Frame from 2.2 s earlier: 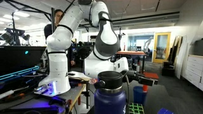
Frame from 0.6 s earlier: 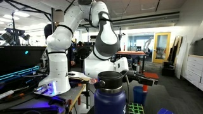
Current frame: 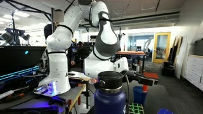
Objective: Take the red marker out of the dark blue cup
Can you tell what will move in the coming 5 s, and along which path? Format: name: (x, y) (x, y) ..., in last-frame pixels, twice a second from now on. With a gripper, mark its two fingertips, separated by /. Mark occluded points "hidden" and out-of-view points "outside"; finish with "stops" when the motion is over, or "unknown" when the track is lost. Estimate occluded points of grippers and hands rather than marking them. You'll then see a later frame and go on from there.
gripper: (156, 83)/(144, 77) (156, 83)/(144, 77) (156, 83)/(144, 77) (156, 83)/(144, 77) (156, 83)/(144, 77) (156, 83)/(144, 77) (155, 83)/(144, 77) (154, 84)/(143, 78) (153, 85)/(142, 78) (152, 86)/(142, 80) (151, 89)/(141, 82)

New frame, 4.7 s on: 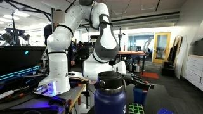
red-capped white marker: (144, 92) (144, 92) (145, 92) (145, 92) (145, 92) (146, 90) (147, 89) (148, 87) (149, 82) (147, 80) (147, 74)
gripper: (152, 87)/(141, 80) (150, 89)/(141, 83) (148, 87)/(145, 85) (148, 87)/(145, 86) (148, 88)/(145, 86) (149, 88)/(146, 86) (150, 86)/(147, 85) (150, 83)/(148, 82) (151, 78)/(149, 76) (150, 74)/(148, 73) (150, 69)/(147, 68)

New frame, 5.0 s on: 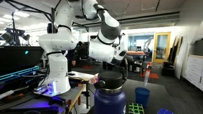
red-capped white marker: (147, 74) (145, 70) (138, 72) (132, 77) (129, 81) (127, 85) (124, 88) (120, 90) stops
gripper: (150, 69)/(147, 68) (148, 64)/(145, 64) (140, 68)/(138, 68) (134, 73)/(132, 72) (132, 76)/(130, 76) (130, 80)/(128, 80) (127, 84)/(125, 84) (127, 87)/(121, 87) (131, 86)/(120, 85) (134, 83)/(123, 82) (134, 82)/(123, 82)

